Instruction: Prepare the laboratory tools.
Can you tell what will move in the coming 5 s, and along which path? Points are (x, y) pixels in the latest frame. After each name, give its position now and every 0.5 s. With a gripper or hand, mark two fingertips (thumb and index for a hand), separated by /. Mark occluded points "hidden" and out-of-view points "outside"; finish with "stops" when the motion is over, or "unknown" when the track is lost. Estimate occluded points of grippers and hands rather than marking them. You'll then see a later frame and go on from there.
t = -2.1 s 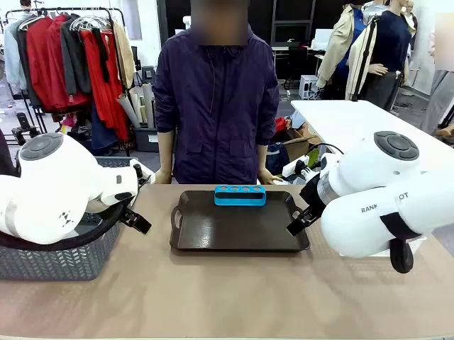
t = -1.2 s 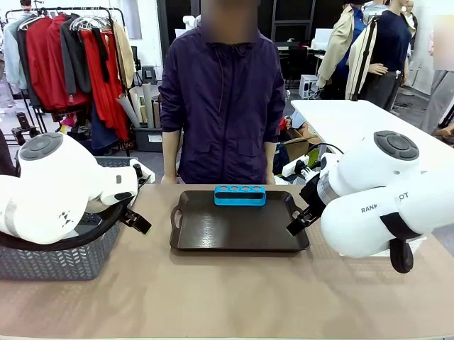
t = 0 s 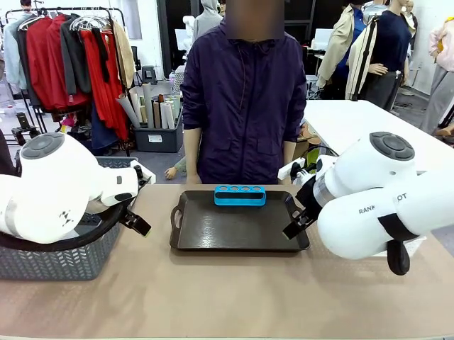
hand on the left: (198, 195)/(193, 203) (196, 195)/(191, 203) (194, 195)/(189, 203) (193, 196)/(188, 204) (193, 196)/(188, 204) (192, 196)/(187, 204) (190, 196)/(185, 204) stops
hand on the right: (283, 195)/(287, 203) (281, 195)/(286, 203) (280, 195)/(285, 203) (278, 196)/(282, 204) (278, 195)/(283, 203) (282, 194)/(287, 202) (294, 193)/(299, 201) (294, 193)/(299, 201) (296, 191)/(302, 199) (312, 172)/(321, 174) (331, 205)/(345, 211)
robot's left gripper: (147, 235)/(124, 220) (154, 228)/(133, 213) (151, 198)/(135, 182) (140, 165)/(126, 150) (138, 134)/(123, 119) (139, 134)/(123, 119) (141, 129)/(126, 114) (143, 116)/(127, 102) (140, 105)/(125, 91) stops
robot's right gripper: (310, 218)/(288, 235) (293, 222)/(272, 239) (295, 193)/(278, 205) (300, 148)/(287, 158) (308, 117)/(294, 128) (306, 119)/(293, 130) (307, 109)/(294, 120) (311, 89)/(299, 98) (320, 88)/(307, 96) stops

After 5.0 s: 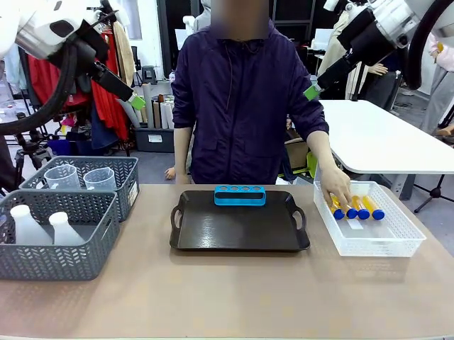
yellow test tube with blue cap: (333, 208) (336, 205) (318, 166) (258, 108) (238, 59) (236, 24) (235, 6) (235, 11) (238, 38) (252, 121) (260, 168)
hand on the right: (331, 205)/(345, 211) (331, 206)/(347, 211) (315, 169)/(324, 166) (259, 103)/(256, 91) (236, 50)/(236, 37) (237, 18)/(235, 4) outside outside (238, 25)/(236, 10) (256, 115)/(253, 105) (264, 163)/(260, 154)
robot's left gripper: (141, 107)/(126, 93) (141, 107)/(126, 93) (141, 107)/(126, 93) (141, 107)/(126, 93) (141, 107)/(126, 93) (141, 107)/(126, 93) (100, 134)/(82, 119) (53, 167)/(30, 152) (50, 175)/(25, 162) (51, 175)/(26, 162) (70, 179)/(42, 170)

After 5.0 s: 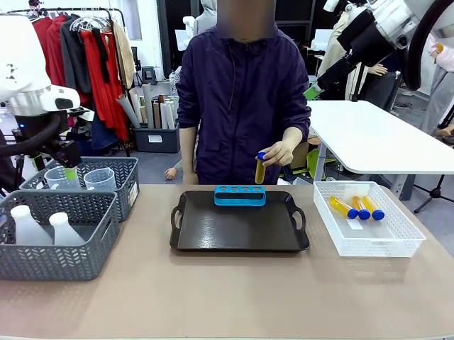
yellow test tube with blue cap: (260, 168) (257, 183) (257, 188) stops
yellow test tube with blue cap: (343, 208) (343, 208) (343, 208) (343, 208) (343, 208) (341, 203) (326, 186) (273, 127) (239, 61) (236, 30) (237, 3)
clear plastic measuring cup: (100, 186) (100, 186) (100, 186) (100, 186) (100, 186) (100, 186) (100, 186) (98, 183) (95, 166) (100, 137) (109, 120)
hand on the left: (196, 193)/(191, 200) (200, 190)/(195, 198) (202, 190)/(197, 198) (204, 191)/(199, 199) (198, 190)/(193, 198) (189, 189)/(184, 197) (183, 190)/(178, 197) (183, 192)/(178, 200) (190, 195)/(185, 202) (193, 197)/(188, 204) (195, 198)/(190, 206)
hand on the right: (264, 163)/(260, 154) (261, 177)/(255, 169) (280, 174)/(278, 168) (312, 160)/(318, 158) (329, 187)/(345, 189) (335, 201)/(355, 204) (322, 188)/(338, 187) (271, 127)/(279, 115) (232, 61)/(240, 44) (234, 29)/(242, 18) (237, 1)/(245, 0)
robot's left gripper: (70, 179)/(42, 170) (87, 174)/(57, 169) (91, 175)/(63, 170) (92, 177)/(64, 172) (103, 186)/(76, 182) (106, 189)/(80, 185) (101, 193)/(88, 191) (95, 192)/(91, 191) (87, 172)/(83, 171) (89, 140)/(84, 139) (95, 120)/(90, 119)

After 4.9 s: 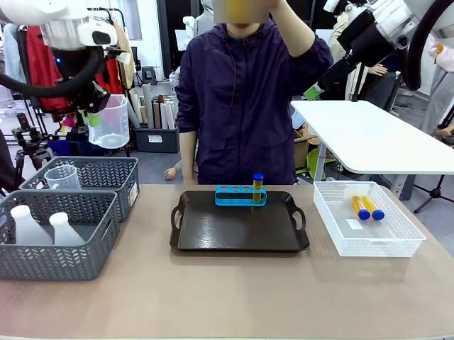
yellow test tube with blue cap: (236, 4) (240, 1) (242, 2) (242, 23) (239, 74) (236, 138) (244, 169) (246, 187) stops
clear plastic measuring cup: (109, 121) (111, 113) (115, 117) (159, 133) (190, 151) (196, 161) (185, 153) (187, 155) (214, 156) (245, 178) (258, 197)
hand on the left: (195, 198)/(190, 205) (196, 198)/(191, 206) (196, 198)/(192, 206) (197, 197)/(192, 205) (197, 196)/(192, 204) (197, 195)/(192, 202) (198, 193)/(193, 201) (202, 193)/(197, 200) (211, 192)/(206, 200) (214, 191)/(209, 199) (206, 190)/(201, 198)
hand on the right: (237, 1)/(245, 0) outside outside (235, 25)/(246, 25) (231, 67)/(242, 70) (230, 132)/(238, 135) (238, 162)/(246, 159) (238, 172)/(250, 177) (294, 153)/(308, 154) (312, 152)/(323, 152) (345, 188)/(360, 191)
robot's left gripper: (95, 124)/(90, 123) (95, 117)/(91, 115) (100, 119)/(96, 117) (140, 126)/(137, 124) (175, 158)/(172, 156) (180, 165)/(178, 162) (166, 155)/(164, 153) (170, 159)/(168, 156) (198, 159)/(196, 156) (229, 181)/(227, 179) (242, 197)/(241, 194)

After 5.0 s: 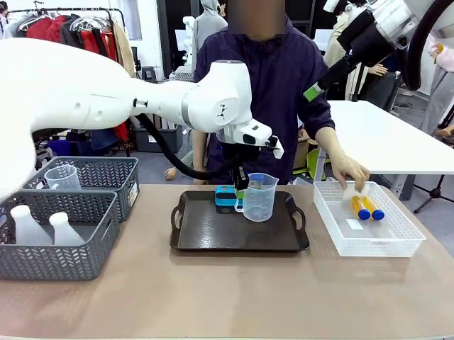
orange test tube with blue cap: (360, 208) (360, 209) (355, 205) (340, 169) (287, 103) (244, 45) (238, 19) hidden hidden hidden (228, 41)
clear plastic measuring cup: (258, 197) (258, 208) stops
hand on the left: (206, 190)/(201, 198) (198, 189)/(193, 197) (194, 189)/(189, 197) (194, 191)/(189, 199) (195, 194)/(190, 201) stops
hand on the right: (345, 188)/(360, 191) (351, 207)/(370, 210) (352, 209)/(368, 209) (336, 167)/(350, 163) (284, 98)/(294, 89) (243, 42)/(248, 30) outside outside outside outside (225, 30)/(227, 14)
robot's left gripper: (242, 197)/(241, 194) (243, 208)/(242, 205) (243, 211)/(242, 208) (245, 212)/(242, 203) (246, 203)/(240, 187) (237, 189)/(231, 173) (200, 162)/(193, 146) (142, 123)/(122, 107) (84, 123)/(48, 110) (80, 132)/(44, 120) (79, 161)/(44, 152)

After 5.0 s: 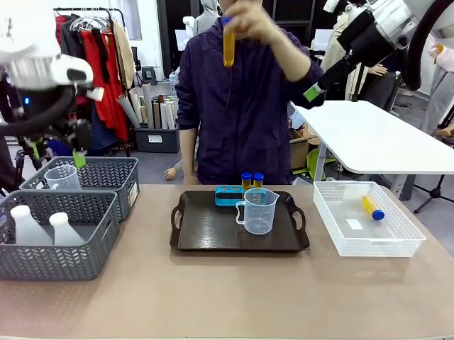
orange test tube with blue cap: (228, 41) (228, 140) (235, 182) (235, 187) stops
yellow test tube with blue cap: (373, 208) (373, 208) (373, 208) (373, 208) (373, 208) (373, 208) (372, 208) (365, 207) (362, 192) (304, 140) (252, 70)
white conical flask: (67, 237) (67, 237) (67, 237) (67, 237) (67, 238) (65, 237) (63, 226) (50, 184) (58, 124) (75, 96) (79, 92)
hand on the left: (196, 195)/(191, 203) (198, 192)/(193, 200) (201, 190)/(196, 198) (208, 188)/(203, 196) (210, 187)/(205, 195) (213, 187)/(208, 195) (206, 186)/(201, 195) (202, 186)/(197, 194) (198, 188)/(193, 196) (196, 190)/(191, 198) (189, 192)/(184, 200)
hand on the right: (225, 30)/(227, 14) (226, 132)/(227, 130) (231, 171)/(234, 175) (265, 147)/(273, 158) (291, 146)/(299, 152) (320, 159)/(330, 165) (358, 200)/(377, 204) (357, 207)/(376, 209) (360, 196)/(372, 197) (304, 136)/(312, 129) (249, 64)/(253, 50)
robot's left gripper: (79, 161)/(44, 152) (70, 202)/(34, 198) (73, 213)/(37, 211) (75, 226)/(40, 224) (71, 231)/(42, 230) (67, 231)/(52, 230) (66, 219)/(51, 218) (48, 171)/(31, 169) (57, 110)/(39, 108) (76, 75)/(59, 72) (77, 75)/(60, 72)

